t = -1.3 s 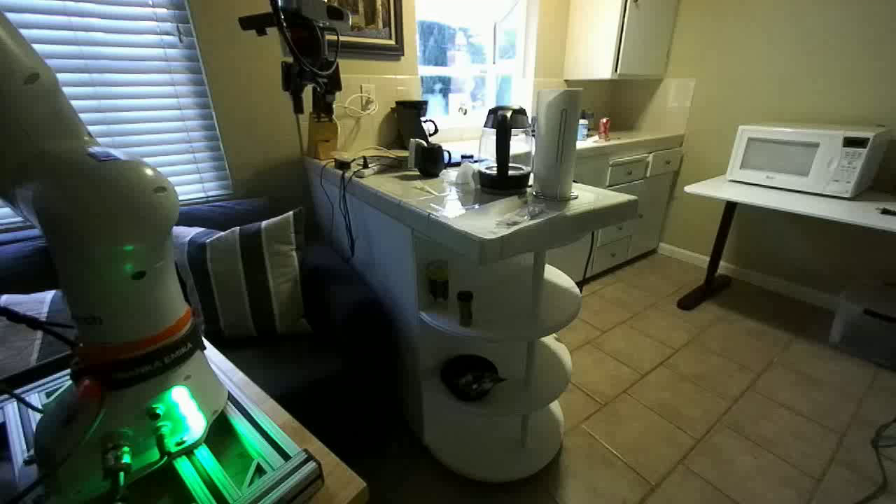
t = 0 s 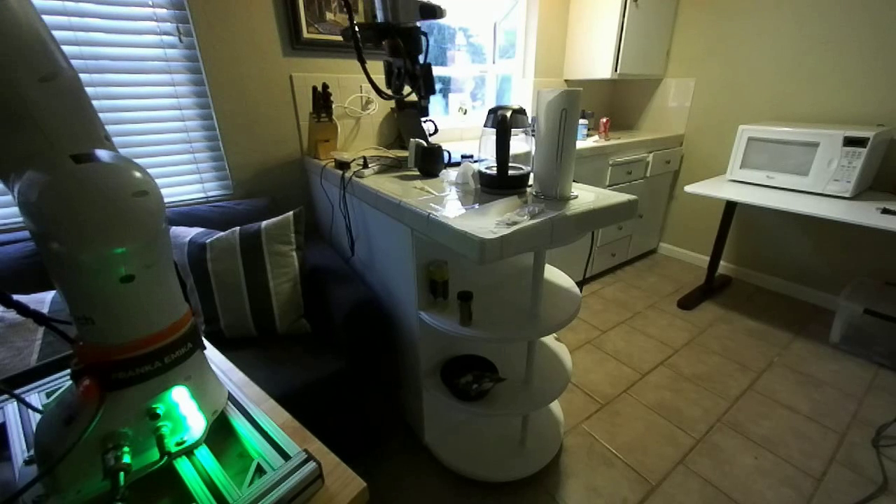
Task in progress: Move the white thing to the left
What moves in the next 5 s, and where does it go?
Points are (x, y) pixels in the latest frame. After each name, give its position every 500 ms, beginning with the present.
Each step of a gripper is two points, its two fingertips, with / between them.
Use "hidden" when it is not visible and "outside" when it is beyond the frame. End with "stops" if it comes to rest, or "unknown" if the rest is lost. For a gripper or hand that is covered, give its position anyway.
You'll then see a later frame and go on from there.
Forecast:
white translucent plastic wrapper: (519, 216) (519, 216) (519, 216) (519, 216) (519, 216) (519, 216) (519, 216) (516, 210) (498, 193) (450, 171) (422, 173)
gripper: (424, 118)/(402, 113) (479, 144)/(456, 139) (494, 157)/(471, 152) (503, 158)/(478, 155) (533, 190)/(503, 189) (536, 209)/(504, 206) (534, 216)/(512, 213) (527, 209)/(524, 208) (515, 189)/(512, 189) (461, 170)/(458, 170) (424, 172)/(421, 172)

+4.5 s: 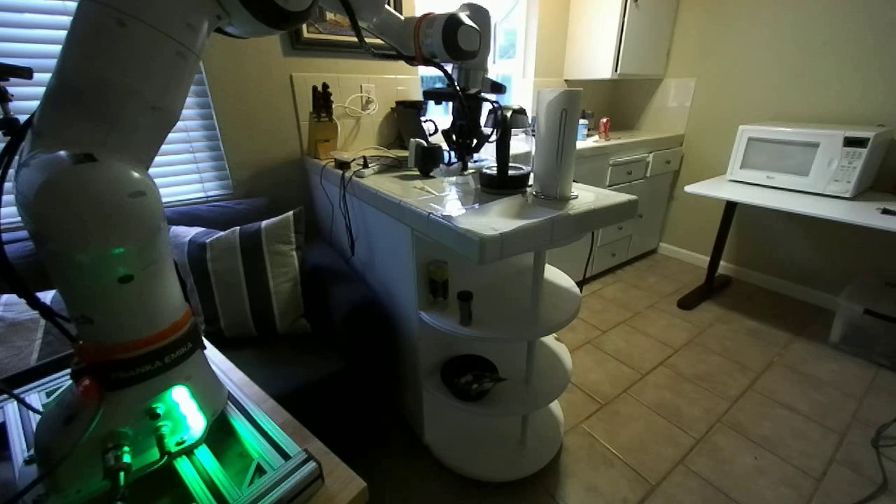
white translucent plastic wrapper: (452, 171) (424, 172) (399, 176) (388, 184) stops
gripper: (465, 171)/(462, 170) (426, 172)/(423, 171) (399, 178)/(396, 178) (390, 183)/(387, 183) (392, 183)/(390, 183) (402, 178)/(390, 181) (417, 153)/(391, 158) (437, 134)/(410, 137) (430, 132)/(405, 126) (431, 129)/(403, 120) (438, 135)/(407, 127)

